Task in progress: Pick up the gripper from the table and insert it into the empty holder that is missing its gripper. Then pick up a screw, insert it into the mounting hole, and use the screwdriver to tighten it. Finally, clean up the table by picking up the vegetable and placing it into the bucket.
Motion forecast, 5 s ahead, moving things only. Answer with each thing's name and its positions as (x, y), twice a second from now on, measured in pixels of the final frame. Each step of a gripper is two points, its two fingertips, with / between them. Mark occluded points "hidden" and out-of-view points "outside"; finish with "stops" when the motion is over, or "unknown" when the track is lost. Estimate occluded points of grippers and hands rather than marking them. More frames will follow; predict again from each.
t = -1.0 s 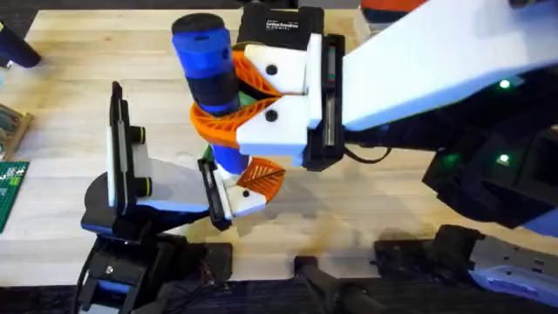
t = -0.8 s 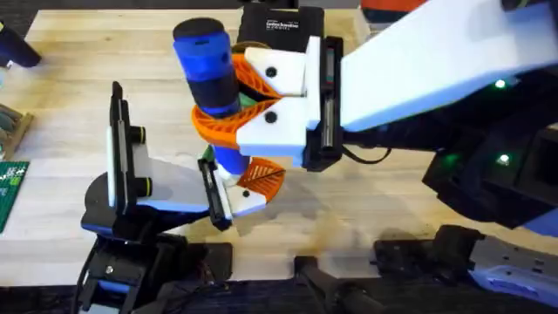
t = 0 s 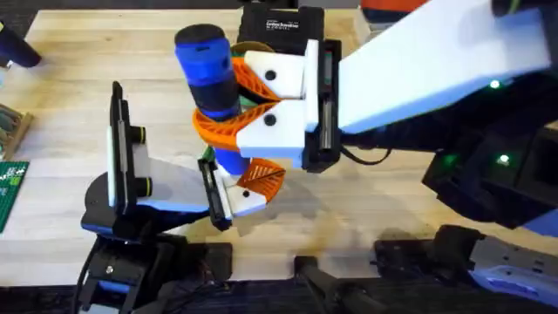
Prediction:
blue and black electric screwdriver: (218, 104) (218, 104) (216, 59) (344, 47) hidden hidden hidden hidden (394, 106) stops
left gripper: (284, 169)/(285, 172) (284, 169)/(285, 172) (284, 169)/(285, 172) (284, 169)/(285, 172) (284, 169)/(285, 172) (284, 169)/(285, 172) (264, 155)/(276, 161) (229, 132)/(261, 142) (200, 116)/(247, 129) (192, 128)/(238, 136) (194, 135)/(226, 140)
right gripper: (194, 113)/(208, 85) (194, 113)/(208, 85) (190, 78)/(209, 45) (323, 47)/(334, 31) (343, 82)/(351, 51) (362, 116)/(369, 71) (361, 127)/(366, 87) (345, 121)/(350, 101) (331, 118)/(335, 113) (321, 123)/(324, 119) (317, 124)/(319, 120)

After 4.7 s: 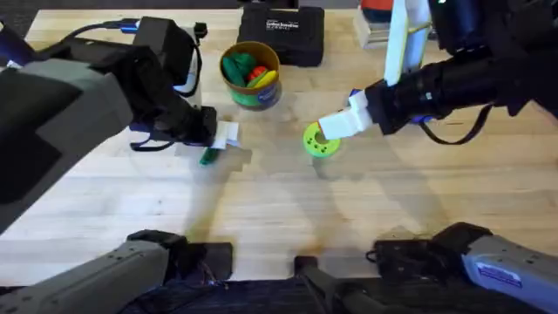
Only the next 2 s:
green toy vegetable bundle: (212, 144) (208, 142) (207, 100) (234, 64) (246, 65)
left gripper: (188, 133)/(234, 140) (197, 136)/(221, 141) (203, 96)/(215, 99) (229, 57)/(241, 59) (219, 56)/(269, 49)

